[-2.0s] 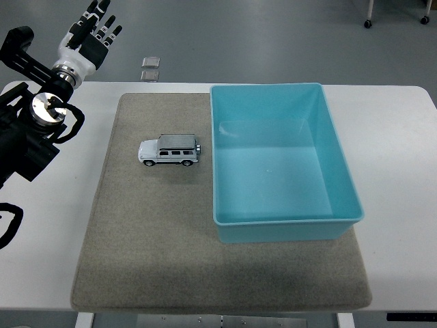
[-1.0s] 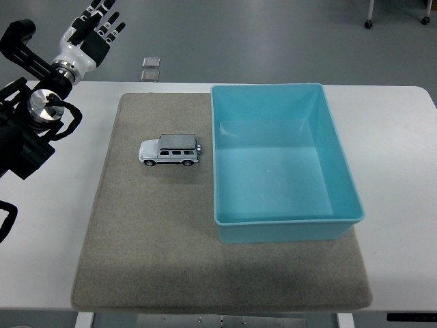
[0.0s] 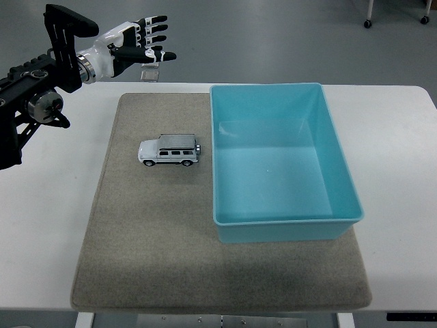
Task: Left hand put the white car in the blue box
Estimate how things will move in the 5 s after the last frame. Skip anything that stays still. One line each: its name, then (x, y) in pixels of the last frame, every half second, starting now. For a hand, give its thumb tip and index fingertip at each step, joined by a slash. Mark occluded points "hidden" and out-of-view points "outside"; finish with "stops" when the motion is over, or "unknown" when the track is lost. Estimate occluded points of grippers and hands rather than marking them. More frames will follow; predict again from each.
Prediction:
white toy car: (169, 150) (169, 150) (169, 150) (169, 150) (169, 150) (169, 150) (169, 150) (169, 150) (170, 150) (172, 149) (172, 134)
black and white robot hand: (175, 56)/(167, 18) (168, 117)/(186, 66) (155, 145)/(185, 100) (165, 158)/(198, 117) (169, 163)/(204, 125) (173, 166)/(207, 128) (170, 161)/(201, 123) (172, 161)/(202, 124) (173, 160)/(197, 134) (177, 157)/(193, 136) (178, 141)/(191, 120)

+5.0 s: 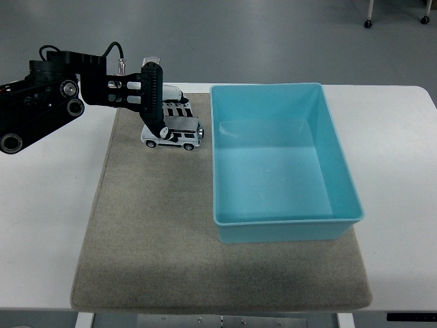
white toy car: (172, 133) (185, 99) (226, 96) (264, 117) (262, 142) (259, 162) (261, 167) (259, 174) stops
black and white robot hand: (178, 140)/(191, 119) (190, 107)/(204, 83) (229, 105)/(246, 79) (266, 126)/(286, 100) (265, 150)/(285, 128) (260, 170)/(279, 148) (261, 174)/(279, 153) (256, 177)/(291, 138) (261, 145)/(295, 92) (258, 93)/(269, 38) (235, 38)/(225, 6)

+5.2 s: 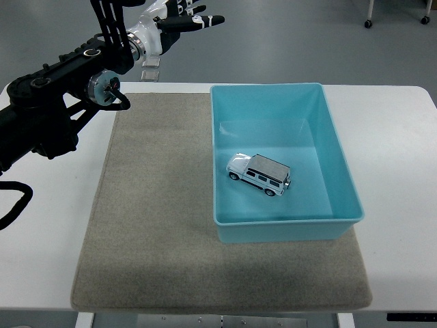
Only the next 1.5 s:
black and white robot hand: (224, 19)/(207, 0) (165, 1)/(142, 1) (154, 1)/(136, 1) (142, 0)/(125, 0)

